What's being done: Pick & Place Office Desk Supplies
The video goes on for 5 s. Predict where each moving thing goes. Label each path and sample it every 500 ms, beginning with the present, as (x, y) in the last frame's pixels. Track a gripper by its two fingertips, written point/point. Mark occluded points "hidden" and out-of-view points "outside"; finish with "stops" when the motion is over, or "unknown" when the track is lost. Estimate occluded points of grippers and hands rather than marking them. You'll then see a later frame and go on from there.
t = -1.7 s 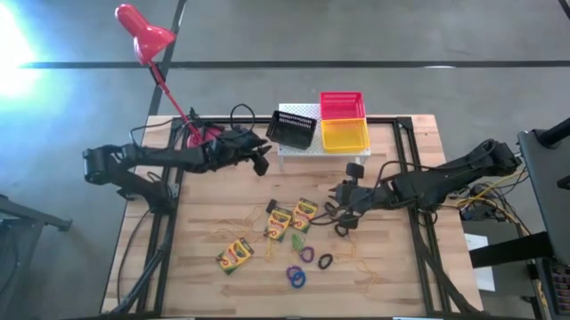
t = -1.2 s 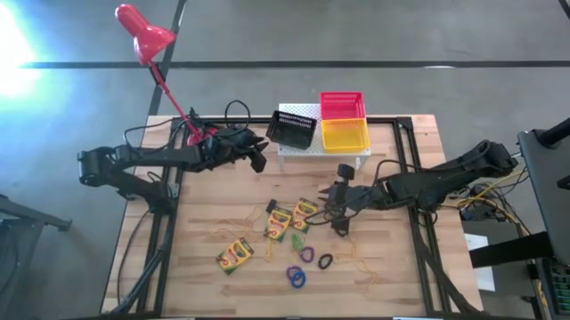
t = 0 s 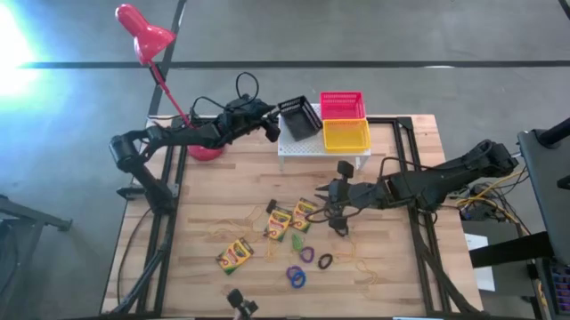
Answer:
robot's left gripper: (275, 107)/(280, 111) (260, 127)/(263, 132) (258, 149)/(261, 154) (257, 153)/(260, 158) (256, 154)/(259, 159) (258, 159)/(261, 164) stops
robot's right gripper: (315, 193)/(316, 189) (308, 150)/(309, 141) (306, 143)/(305, 135) (302, 139)/(302, 139) (299, 139)/(299, 138) (325, 122)/(327, 115) (375, 102)/(378, 100) (366, 106)/(368, 105) (366, 111)/(368, 111) (372, 134)/(374, 133) (365, 132)/(367, 131)

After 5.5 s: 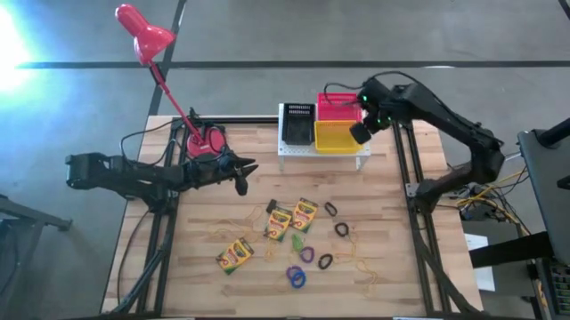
black hair tie: (342, 229) (342, 229) (342, 229) (342, 229) (325, 211) (305, 188) (300, 191) (299, 194) (299, 194) (304, 169) (315, 110)
robot's left gripper: (256, 161)/(259, 166) (257, 167)/(259, 172) (257, 168)/(260, 173) (258, 166)/(260, 170) (261, 169)/(263, 174) (278, 199)/(278, 207) (305, 192)/(306, 204) (298, 187)/(301, 199) (299, 186)/(301, 193) (295, 167)/(295, 168) (312, 104)/(313, 105)
robot's right gripper: (368, 128)/(369, 127) (359, 194)/(360, 192) (345, 217)/(350, 211) (342, 227)/(345, 221) (326, 212)/(326, 211) (308, 186)/(309, 186) (303, 193)/(304, 192) (306, 193)/(306, 193) (304, 196)/(305, 195) (324, 187)/(326, 185) (336, 188)/(338, 186)

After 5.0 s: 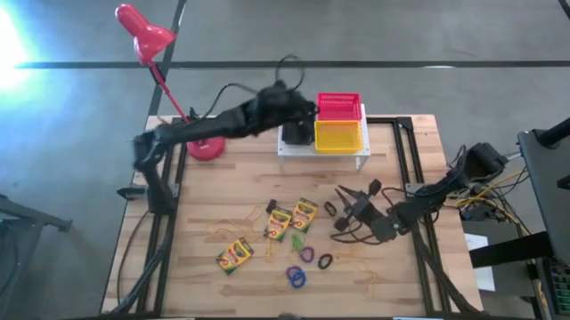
black hair tie: (315, 110) (334, 100) (330, 105) stops
yellow rubber band: (346, 252) (346, 252) (346, 252) (346, 252) (346, 252) (346, 252) (346, 252) (346, 252) (346, 252) (342, 235) (337, 215)
robot's left gripper: (312, 104)/(313, 105) (329, 95)/(330, 98) (311, 95)/(316, 105) (314, 169)/(314, 180) (318, 208)/(317, 220) (318, 196)/(319, 207) (297, 193)/(296, 204) (287, 212)/(286, 223) (286, 209)/(284, 220) (287, 203)/(286, 214) (287, 203)/(286, 214)
robot's right gripper: (336, 188)/(338, 186) (339, 191)/(341, 189) (338, 194)/(340, 192) (333, 229)/(334, 225) (350, 261)/(348, 254) (349, 258)/(347, 253) (333, 249)/(333, 249) (342, 259)/(341, 257) (357, 254)/(351, 245) (357, 252)/(355, 250) (328, 239)/(328, 239)

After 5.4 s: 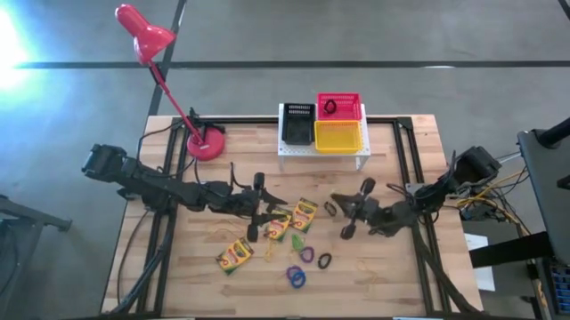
black hair tie: (330, 209) (330, 209) (330, 209) (330, 209) (330, 209) (330, 209) (330, 209) (330, 209) (330, 209) (330, 209) (319, 206)
yellow rubber band: (333, 198) (329, 168) (323, 136) (308, 120) (300, 117) (299, 120) (300, 125) stops
robot's left gripper: (288, 204)/(287, 216) (283, 177)/(286, 187) (275, 143)/(281, 151) (270, 123)/(276, 130) (271, 125)/(277, 133) (273, 134)/(278, 141) (273, 144)/(278, 152) (278, 153)/(282, 162) stops
robot's right gripper: (331, 194)/(331, 194) (334, 153)/(334, 153) (329, 129)/(329, 129) (301, 114)/(301, 114) (288, 102)/(288, 102) (294, 112)/(294, 112) (303, 115)/(305, 111) (310, 178)/(310, 173) (341, 208)/(344, 203) (328, 213)/(332, 203) (323, 213)/(323, 211)

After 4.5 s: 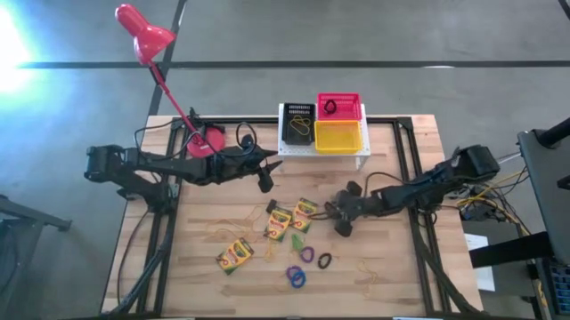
black hair tie: (330, 209) (319, 206) hidden hidden hidden (297, 122) stops
robot's left gripper: (278, 153)/(282, 161) (279, 155)/(283, 163) (280, 160)/(284, 168) (280, 162)/(283, 170) (279, 163)/(283, 171) (282, 170)/(284, 179) (285, 171)/(287, 181) (286, 196)/(286, 205) (288, 224)/(286, 228) (293, 210)/(293, 210) (293, 213)/(293, 213)
robot's right gripper: (328, 213)/(332, 203) (323, 213)/(323, 211) (293, 142)/(293, 142) (295, 127)/(297, 123) (298, 128)/(301, 122) (298, 162)/(299, 156) (303, 140)/(305, 135) (307, 184)/(308, 178) (314, 210)/(318, 206) (315, 215)/(321, 210) (307, 216)/(312, 210)

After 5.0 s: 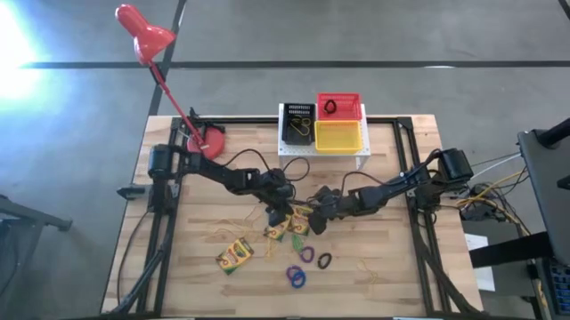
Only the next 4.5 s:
yellow crayon box: (302, 219) (303, 220) (304, 220) (305, 219) (305, 217) (306, 211) (310, 205) (315, 201) stops
robot's left gripper: (293, 213)/(293, 213) (300, 208)/(300, 208) (287, 231)/(287, 231) (291, 228)/(291, 228) (292, 224)/(292, 225) (296, 214)/(296, 214) (283, 214)/(283, 214) (289, 211)/(290, 212) (302, 211)/(302, 211) (305, 208)/(305, 209)
robot's right gripper: (307, 216)/(312, 210) (302, 219)/(306, 212) (312, 219)/(316, 212) (312, 219)/(317, 211) (307, 219)/(311, 212) (307, 220)/(310, 212) (308, 221)/(309, 209) (317, 228)/(317, 214) (329, 217)/(336, 208) (325, 212)/(332, 206)

